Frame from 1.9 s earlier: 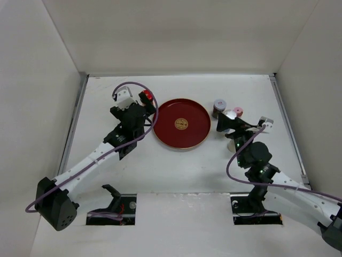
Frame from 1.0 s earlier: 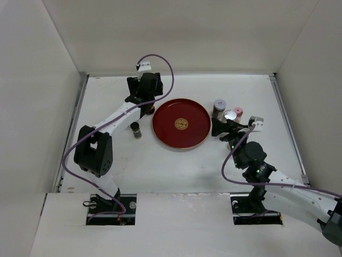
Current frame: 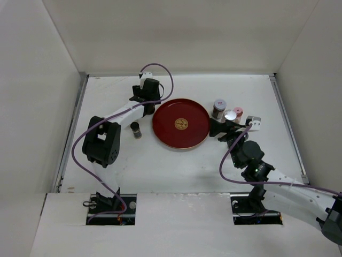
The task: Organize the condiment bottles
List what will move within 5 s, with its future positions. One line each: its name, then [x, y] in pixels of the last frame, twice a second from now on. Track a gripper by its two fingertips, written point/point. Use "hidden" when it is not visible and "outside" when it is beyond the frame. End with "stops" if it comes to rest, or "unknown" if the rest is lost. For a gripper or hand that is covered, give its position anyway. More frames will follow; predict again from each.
red-lidded sauce jar: [149, 102] hidden [168, 97] [174, 106] [172, 103] stops
white bottle with black cap: hidden hidden [129, 116] [129, 116] [129, 116] hidden hidden hidden hidden hidden [162, 116]
robot's left gripper: [141, 100]/[153, 99] [140, 95]/[153, 94] [161, 92]/[175, 92] [168, 100]/[181, 101] [163, 96]/[179, 97] [145, 93]/[162, 90] [121, 115]/[137, 110] [122, 114]/[135, 109] [124, 110]/[134, 107] [140, 97]/[152, 95] [157, 109]/[169, 108]

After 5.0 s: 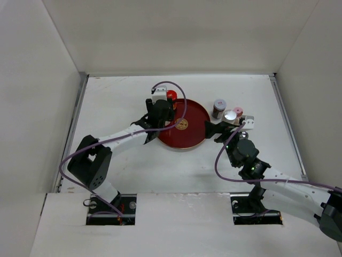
small black-capped spice jar: hidden [136, 130] hidden hidden hidden hidden hidden [163, 126] stops
robot's left gripper: [157, 109]/[169, 108] [155, 109]/[169, 108] [143, 104]/[159, 101] [127, 124]/[143, 120] [132, 125]/[139, 123] [148, 113]/[156, 112] [160, 118]/[168, 117] [159, 121]/[169, 121] [153, 119]/[172, 119] [140, 122]/[158, 118] [137, 125]/[154, 120]
robot's right gripper: [205, 120]/[221, 121] [205, 120]/[221, 121] [205, 120]/[221, 121] [205, 121]/[221, 121] [205, 121]/[221, 121] [205, 121]/[221, 121] [210, 121]/[216, 121] [210, 120]/[218, 120] [218, 112]/[218, 112] [226, 109]/[244, 114] [222, 111]/[238, 115]

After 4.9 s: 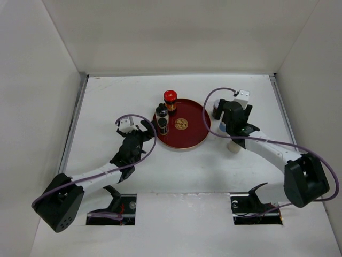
silver-lidded bottle with blue label: [227, 122] [221, 119] [198, 107] [188, 102] [187, 101] [187, 101] [187, 101] [187, 101] [187, 101] hidden hidden
dark jar with grey lid: [219, 109] [219, 109] [219, 109] [219, 109] [219, 109] [219, 109] [219, 109] [219, 109] [212, 102] [181, 118] [179, 118]
robot's right gripper: [222, 110]/[239, 114] [223, 108]/[236, 111] [192, 93]/[205, 93] [183, 93]/[195, 93] [183, 89]/[201, 89] [216, 93]/[232, 96] [212, 102]/[228, 104] [213, 103]/[225, 105] [208, 96]/[221, 97] [175, 113]/[187, 111] [170, 110]/[187, 107]

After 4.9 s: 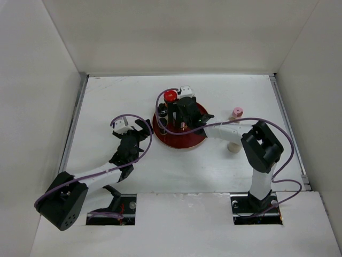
pink-capped spice bottle: [235, 117] [235, 117] [235, 117] [220, 111] [205, 111] [199, 113] [199, 113] [199, 113] [199, 113] hidden hidden
white shaker with chrome top: [237, 141] [237, 141] [237, 141] [237, 141] [237, 141] [237, 141] [237, 141] [237, 141] [237, 141] [193, 127] [191, 127]
robot's left gripper: [132, 126]/[148, 119] [132, 126]/[148, 119] [132, 126]/[148, 119] [133, 126]/[148, 119] [133, 126]/[148, 119] [133, 126]/[148, 120] [133, 126]/[148, 120] [133, 126]/[148, 119] [132, 126]/[148, 119] [129, 127]/[144, 119] [125, 128]/[140, 119]
robot's right gripper: [170, 113]/[186, 110] [230, 92]/[245, 98] [230, 107]/[244, 112] [227, 102]/[236, 105] [196, 104]/[205, 104] [192, 106]/[208, 107] [225, 103]/[244, 109] [231, 127]/[250, 133] [234, 134]/[248, 138] [202, 119]/[216, 120] [184, 121]/[197, 120]

